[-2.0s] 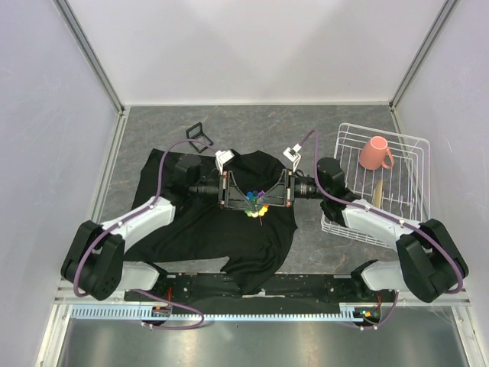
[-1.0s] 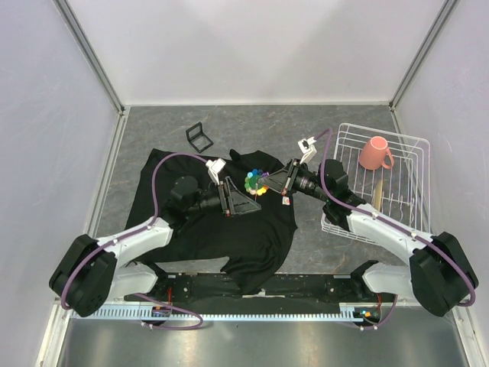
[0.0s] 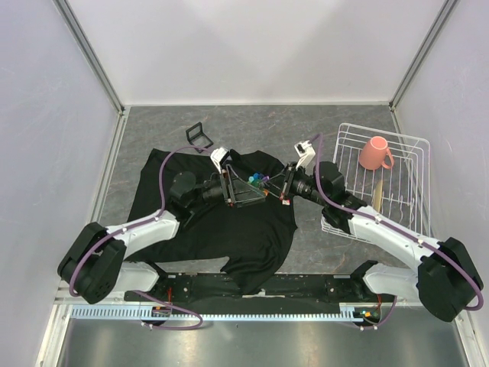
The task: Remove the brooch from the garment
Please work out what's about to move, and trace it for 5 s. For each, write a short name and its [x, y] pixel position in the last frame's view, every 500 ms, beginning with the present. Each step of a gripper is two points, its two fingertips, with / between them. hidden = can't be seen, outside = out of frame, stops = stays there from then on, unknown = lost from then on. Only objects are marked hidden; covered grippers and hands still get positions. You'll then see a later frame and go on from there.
multicoloured flower brooch: [258, 185] [257, 195] [256, 202] stops
robot's left gripper: [265, 197]/[265, 194] [266, 182]/[267, 179] [247, 173]/[255, 173] [252, 200]/[258, 199] [252, 204]/[258, 204] [253, 206]/[260, 204] [257, 206]/[262, 205] [257, 206]/[262, 205] stops
robot's right gripper: [261, 184]/[261, 184] [262, 188]/[262, 188] [259, 201]/[259, 201] stops

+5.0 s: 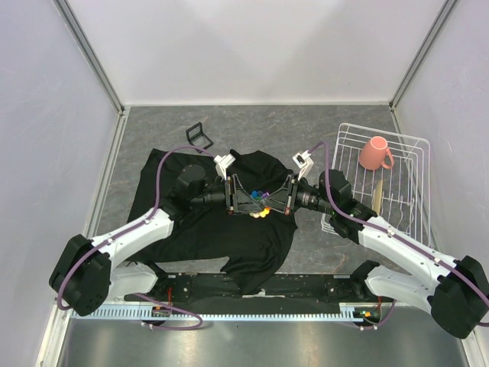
multicoloured flower brooch: [259, 204] [258, 203] [251, 205] [245, 188] hidden [215, 151] [209, 143] [207, 141] [205, 141] stops
robot's left gripper: [260, 210]/[263, 208] [248, 207]/[255, 207] [237, 203]/[244, 202] [218, 199]/[220, 191] [154, 190]/[163, 181] [135, 198]/[148, 189] [136, 201]/[151, 192] stops
robot's right gripper: [261, 202]/[261, 202] [261, 201]/[261, 201] [254, 202]/[254, 202] [247, 185]/[247, 185] [228, 158]/[228, 158] [217, 149]/[217, 149] [211, 139]/[211, 139] [209, 139]/[209, 139] [207, 139]/[207, 139] [205, 140]/[205, 139] [202, 143]/[202, 138]

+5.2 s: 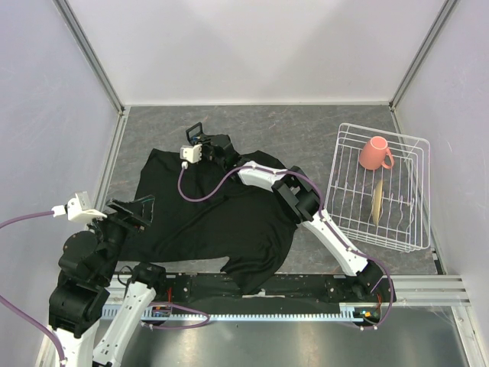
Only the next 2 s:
robot's left gripper: [136, 204]/[151, 195] [136, 204]/[151, 195] [137, 204]/[152, 195] [141, 204]/[157, 195] [161, 195]/[178, 186]
robot's right gripper: [201, 143]/[201, 136] [200, 150]/[201, 138] [194, 149]/[198, 131] [202, 146]/[215, 128] [304, 130]/[336, 127]

